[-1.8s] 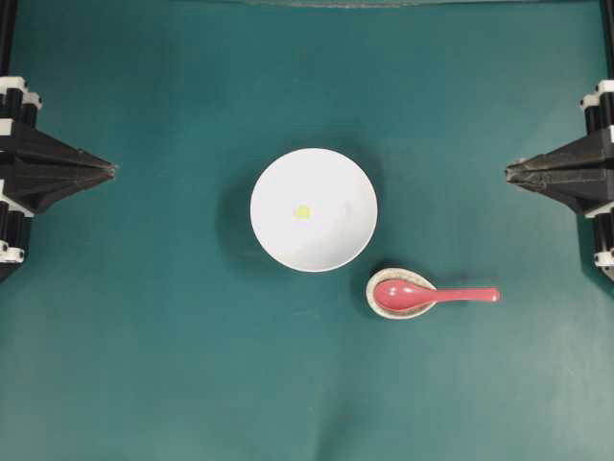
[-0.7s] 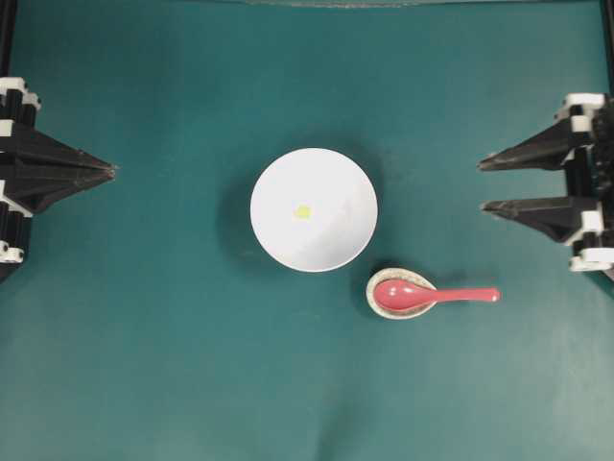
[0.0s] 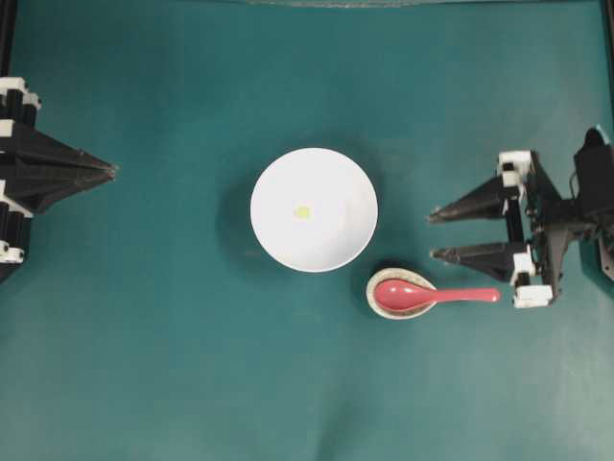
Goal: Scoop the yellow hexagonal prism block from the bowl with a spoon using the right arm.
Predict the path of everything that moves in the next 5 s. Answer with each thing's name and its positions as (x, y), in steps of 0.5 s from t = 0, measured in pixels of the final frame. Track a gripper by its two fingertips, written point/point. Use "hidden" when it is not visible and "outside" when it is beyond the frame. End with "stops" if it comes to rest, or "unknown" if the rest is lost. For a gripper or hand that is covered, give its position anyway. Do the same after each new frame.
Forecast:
red spoon: (432, 295) (432, 295) (432, 295) (432, 295) (432, 295) (432, 295) (432, 295) (433, 292) (434, 272) (418, 201) (391, 202)
right gripper: (428, 218)/(430, 254) (433, 243)/(435, 277) (438, 268)/(439, 300) (439, 279)/(439, 309) (437, 280)/(437, 308) (437, 281)/(437, 306) (437, 281)/(437, 306) (441, 282)/(442, 302) (444, 261)/(444, 280) (436, 188)/(432, 206) (408, 185)/(405, 205)

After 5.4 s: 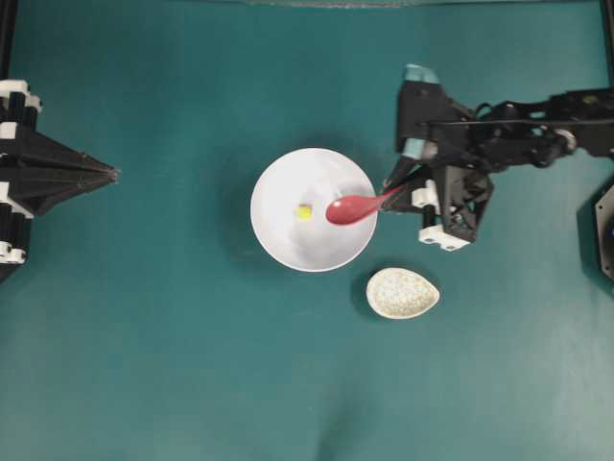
red spoon: (368, 206) (362, 208) (364, 204) (354, 207) (336, 204) (322, 197) (319, 186) (327, 180) (358, 200) (374, 216) (368, 219)
yellow hexagonal block: (302, 212) (302, 212) (302, 212) (302, 212) (292, 209) (279, 204) (320, 214) (325, 217) (306, 213) stops
right gripper: (385, 185)/(382, 206) (374, 191)/(372, 209) (372, 189)/(371, 206) (365, 193)/(364, 210) (349, 192)/(347, 208) (333, 186)/(331, 202) (333, 175)/(331, 191) (345, 168)/(343, 186) (376, 186)/(374, 204) (387, 204)/(384, 221) (376, 209)/(373, 226)

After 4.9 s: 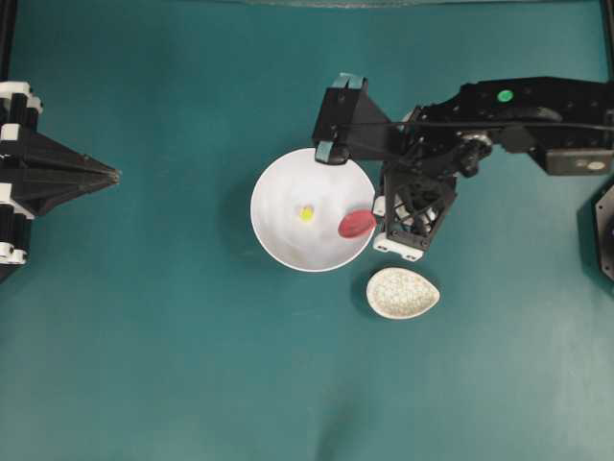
red spoon: (371, 219) (355, 219) (331, 211) (312, 203) (321, 200) (338, 199) (380, 206) (356, 204) (334, 202) (321, 191) (352, 181)
yellow hexagonal block: (306, 213) (306, 213) (293, 199) (285, 190) (305, 211) (320, 227) stops
right gripper: (379, 209)/(376, 226) (363, 208)/(360, 225) (343, 201)/(339, 218) (327, 194)/(323, 211) (337, 190)/(334, 207) (354, 189)/(351, 205) (390, 196)/(387, 212) (365, 195)/(362, 211) (346, 195)/(343, 211) (335, 183)/(331, 200) (366, 173)/(362, 189)

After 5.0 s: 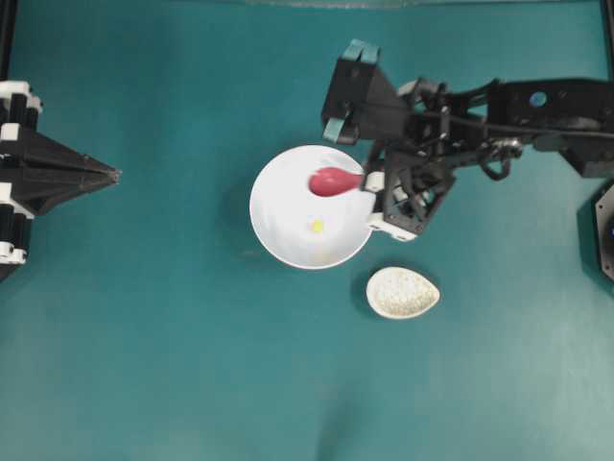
red spoon: (350, 181) (369, 188) (353, 200) (336, 208) (309, 203) (308, 196) (320, 193) (363, 211) (352, 211) (341, 210) (335, 205)
yellow hexagonal block: (317, 226) (317, 226) (316, 226) (310, 229) (302, 229) stops
right gripper: (365, 173)/(361, 189) (375, 180)/(371, 196) (358, 193)/(355, 208) (341, 200)/(338, 215) (316, 195)/(312, 210) (316, 189)/(312, 205) (330, 186)/(326, 201) (367, 204)/(363, 219) (357, 204)/(352, 219) (346, 204)/(341, 219) (342, 198)/(337, 214)

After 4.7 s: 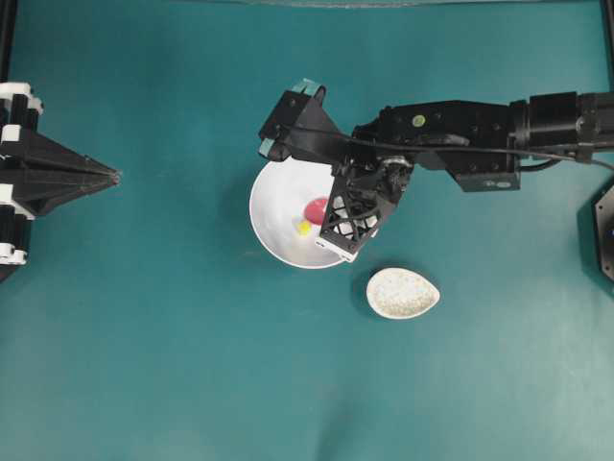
red spoon: (336, 210) (334, 201) (333, 192) (339, 190) (361, 210) (352, 216) (337, 220) (315, 210) (312, 196) (332, 196) (352, 195)
yellow hexagonal block: (303, 228) (303, 228) (302, 228) (302, 227) (303, 227) (303, 227) (300, 227) (278, 221) (310, 213) stops
right gripper: (342, 204)/(337, 219) (342, 194)/(337, 209) (342, 184)/(337, 200) (349, 182)/(344, 198) (367, 203)/(362, 219) (356, 209)/(352, 225) (342, 213)/(337, 228) (322, 203)/(317, 218) (320, 190)/(315, 205) (339, 188)/(335, 204) (359, 188)/(355, 203)

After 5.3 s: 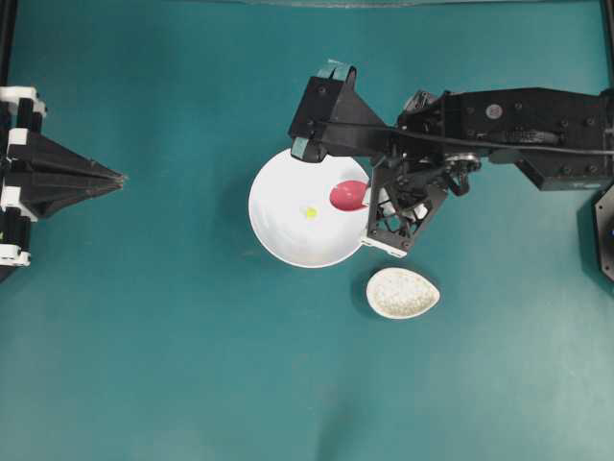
red spoon: (366, 195) (368, 209) (367, 212) (354, 208) (341, 211) (315, 205) (299, 204) (294, 204) (290, 202) stops
yellow hexagonal block: (311, 213) (311, 213) (311, 213) (311, 213) (306, 212) (280, 208) (267, 208) (266, 208) (259, 206) stops
white bowl: (312, 206) (312, 206) (312, 206) (312, 206) (312, 206) (311, 206) (307, 205) (304, 205) (301, 204) (297, 204) (303, 205)
left gripper: (126, 177)/(126, 183) (131, 184)/(131, 190) (135, 184)/(135, 191) stops
right gripper: (372, 187)/(368, 203) (373, 202)/(371, 217) (371, 204)/(371, 220) (359, 200)/(359, 215) (346, 203)/(346, 219) (319, 198)/(319, 213) (304, 197)/(304, 212) (300, 196)/(300, 211) (294, 194)/(294, 209) stops

